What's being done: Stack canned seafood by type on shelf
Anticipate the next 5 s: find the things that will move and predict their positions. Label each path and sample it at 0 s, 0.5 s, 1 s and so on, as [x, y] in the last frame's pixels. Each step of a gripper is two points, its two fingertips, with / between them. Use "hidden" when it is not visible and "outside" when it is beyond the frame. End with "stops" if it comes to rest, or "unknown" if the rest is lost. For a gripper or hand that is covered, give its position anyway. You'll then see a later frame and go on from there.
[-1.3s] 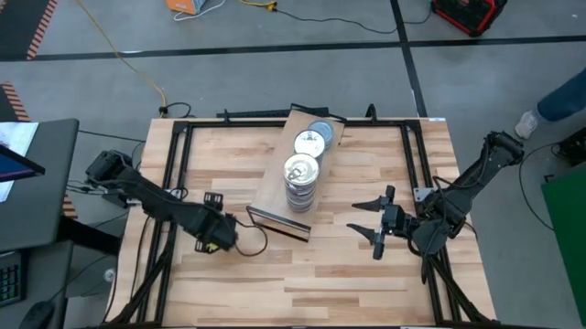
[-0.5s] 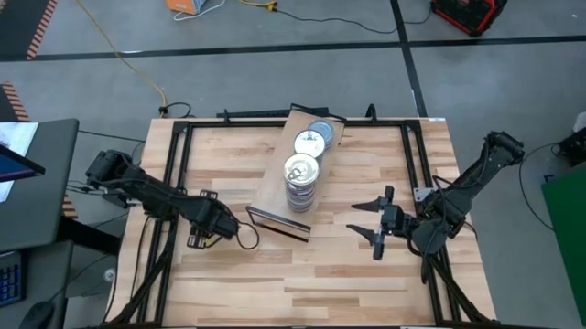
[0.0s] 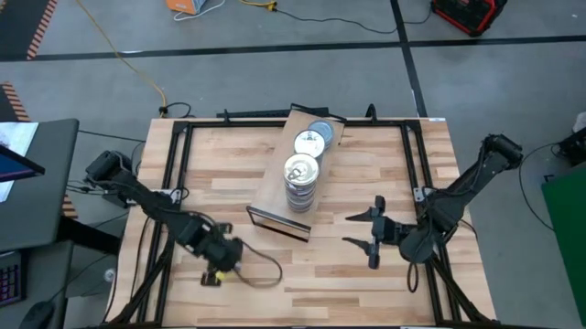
small tuna can with green-blue label: hidden hidden hidden [299, 253] [302, 253] [314, 250] [336, 226] [358, 173] [343, 133] [325, 127] [325, 126]
robot's left gripper: [227, 256]/[226, 263] [278, 256]/[277, 266] [294, 250]/[295, 260] [299, 246]/[300, 256] [300, 246]/[301, 256] [300, 246]/[301, 259] [289, 241]/[293, 262] [269, 266]/[271, 285] [266, 263]/[268, 282] stops
robot's right gripper: [343, 238]/[346, 219] [323, 250]/[324, 230] [307, 248]/[310, 228] [304, 258]/[304, 238] [304, 259]/[303, 245] [315, 257]/[314, 245] [338, 233]/[341, 222] [360, 180]/[366, 173] [345, 132]/[349, 129] [323, 126]/[327, 125] [324, 126]/[329, 125]

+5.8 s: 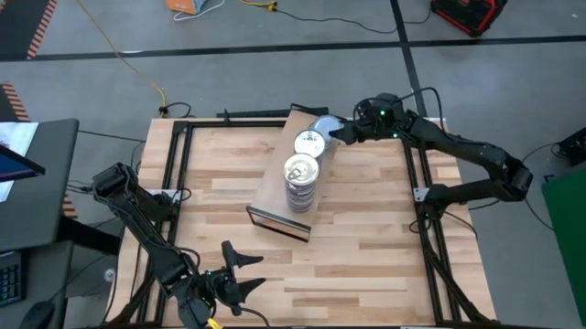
robot's left gripper: [264, 261]/[266, 280] [265, 260]/[267, 279] [265, 259]/[267, 278] [260, 267]/[260, 288] [258, 245]/[258, 263] [249, 222]/[248, 236] [239, 208]/[239, 218] [235, 197]/[236, 205] stops
robot's right gripper: [329, 133]/[336, 131] [329, 134]/[337, 132] [328, 131]/[336, 129] [336, 144]/[344, 139] [346, 183]/[351, 171] [358, 202]/[360, 187] [366, 209]/[369, 191] [364, 207]/[367, 189] [346, 210]/[346, 193] [352, 198]/[352, 181] [359, 198]/[359, 181]

